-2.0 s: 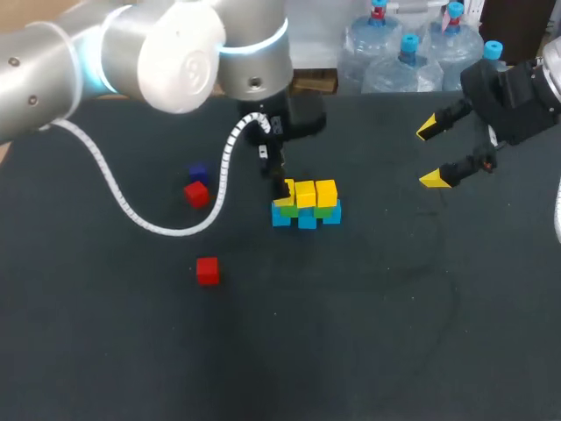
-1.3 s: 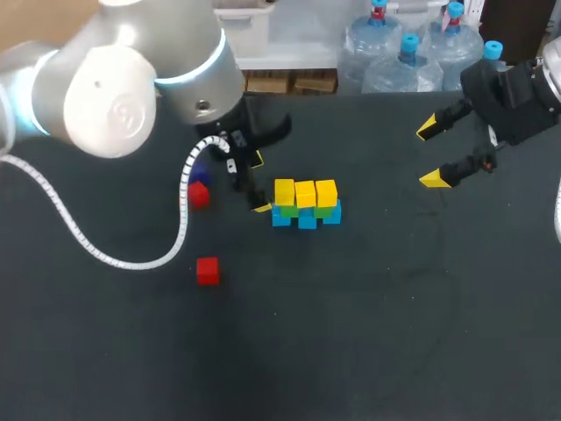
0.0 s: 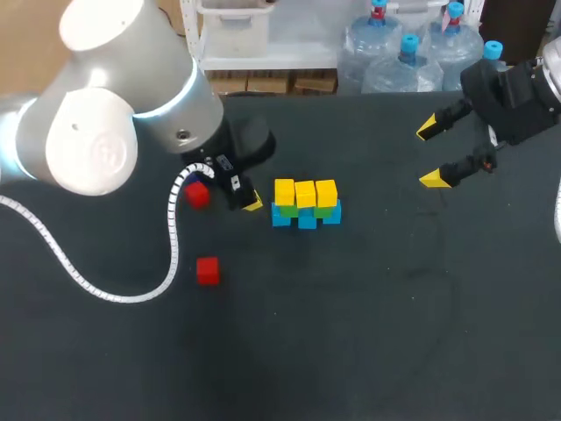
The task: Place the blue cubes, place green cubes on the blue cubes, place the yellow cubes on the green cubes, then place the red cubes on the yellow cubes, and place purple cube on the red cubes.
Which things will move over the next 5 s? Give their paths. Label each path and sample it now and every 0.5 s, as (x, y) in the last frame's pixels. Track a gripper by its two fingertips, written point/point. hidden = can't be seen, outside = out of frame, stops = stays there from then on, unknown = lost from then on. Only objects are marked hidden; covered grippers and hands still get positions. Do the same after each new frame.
robot's right gripper: (424, 181)/(421, 138) (424, 181)/(421, 138) (424, 181)/(421, 137) (416, 191)/(409, 149) (399, 192)/(391, 161) (386, 187)/(386, 186) (377, 194)/(377, 193) (370, 195)/(370, 195) (366, 202)/(366, 201) (358, 205)/(358, 205) (352, 206)/(352, 206)

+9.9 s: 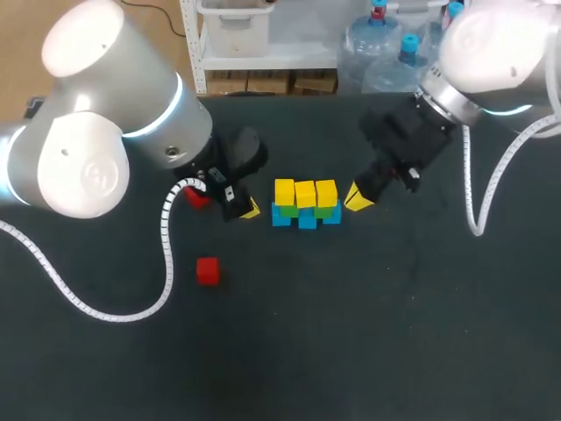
yellow cube: (305, 194) (305, 194) (305, 194) (305, 194) (305, 194) (306, 198) (307, 206) (299, 282) (297, 294) stops
yellow cube: (326, 193) (326, 193) (326, 193) (326, 193) (326, 193) (328, 193) (331, 194) (378, 272) (414, 298) (408, 296) (408, 296)
green cube: (323, 205) (323, 205) (323, 205) (323, 205) (323, 205) (325, 206) (327, 207) (338, 230) stops
robot's left gripper: (253, 212)/(253, 213) (253, 213)/(253, 213) (252, 213)/(252, 213) (251, 213)/(251, 213) (251, 212)/(251, 212) (251, 212)/(251, 212) (251, 212)/(251, 212) (250, 211)/(250, 211) (256, 205)/(256, 205) (260, 186)/(265, 211) (262, 181)/(267, 224)
robot's right gripper: (349, 207)/(349, 207) (346, 206)/(346, 206) (344, 206)/(343, 206) (348, 200)/(348, 200) (343, 196)/(343, 196) (338, 195)/(337, 195) (345, 192)/(344, 192) (347, 191)/(347, 191) (375, 166)/(375, 165) (399, 169)/(390, 145) (396, 191)/(383, 150)

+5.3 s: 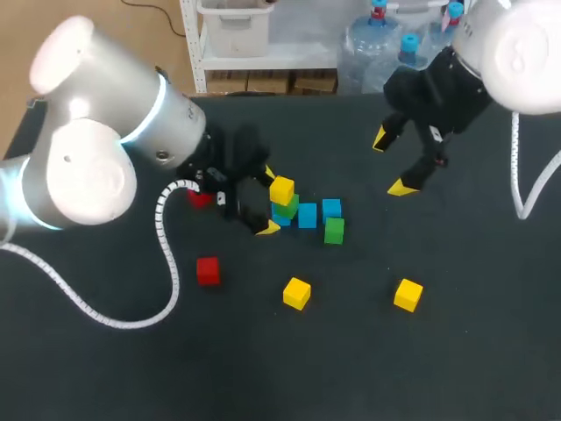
yellow cube: (281, 190) (281, 190) (282, 191) (280, 191) (262, 203) (240, 231) (228, 250) (222, 255) stops
robot's left gripper: (274, 184)/(275, 226) (281, 171)/(281, 213) (285, 178)/(283, 205) (280, 183)/(279, 198) (258, 191)/(259, 206) (235, 231)/(239, 245) (223, 242)/(228, 258) (249, 207)/(256, 250) (262, 185)/(267, 230) (253, 185)/(257, 232) (253, 185)/(257, 232)
robot's right gripper: (392, 192)/(379, 150) (400, 192)/(389, 150) (401, 191)/(391, 150) (400, 195)/(390, 155) (393, 196)/(382, 156) (391, 195)/(380, 156) (392, 195)/(380, 157) (380, 214)/(364, 179) (364, 226)/(346, 196) (361, 235)/(346, 204) (360, 247)/(349, 213)

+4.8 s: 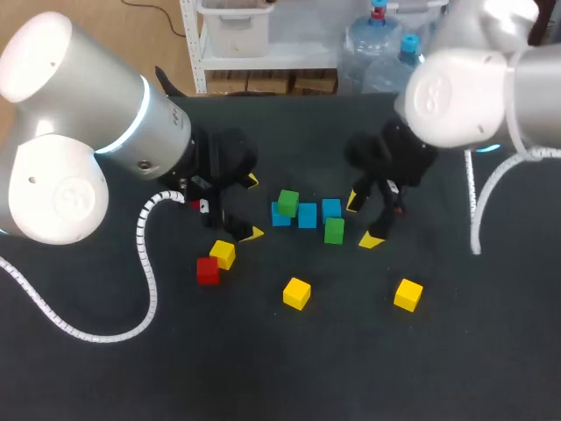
green cube: (334, 231) (334, 231) (334, 231) (335, 232) (339, 239) (336, 242) stops
robot's right gripper: (364, 245)/(352, 211) (353, 244)/(341, 210) (353, 247)/(343, 214) (343, 262)/(335, 227) (357, 244)/(355, 234) (350, 255)/(344, 234) (365, 266)/(346, 232) (357, 261)/(334, 224) (360, 266)/(328, 231) (355, 268)/(323, 233) (354, 265)/(322, 229)

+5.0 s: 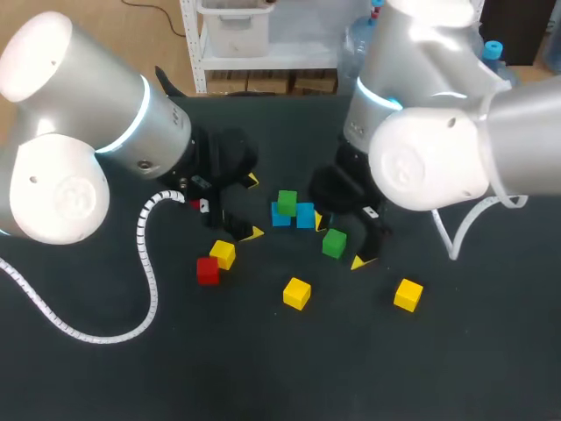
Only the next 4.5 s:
green cube: (334, 243) (334, 243) (338, 247) (353, 238) (366, 239) (378, 241) stops
robot's right gripper: (354, 265)/(322, 229) (352, 264)/(321, 230) (344, 253)/(332, 237) (361, 236)/(355, 223) (376, 243)/(372, 229) (381, 246)/(376, 228) (358, 232)/(347, 190) (337, 224)/(326, 187) (332, 219)/(319, 185) (331, 222)/(319, 188)

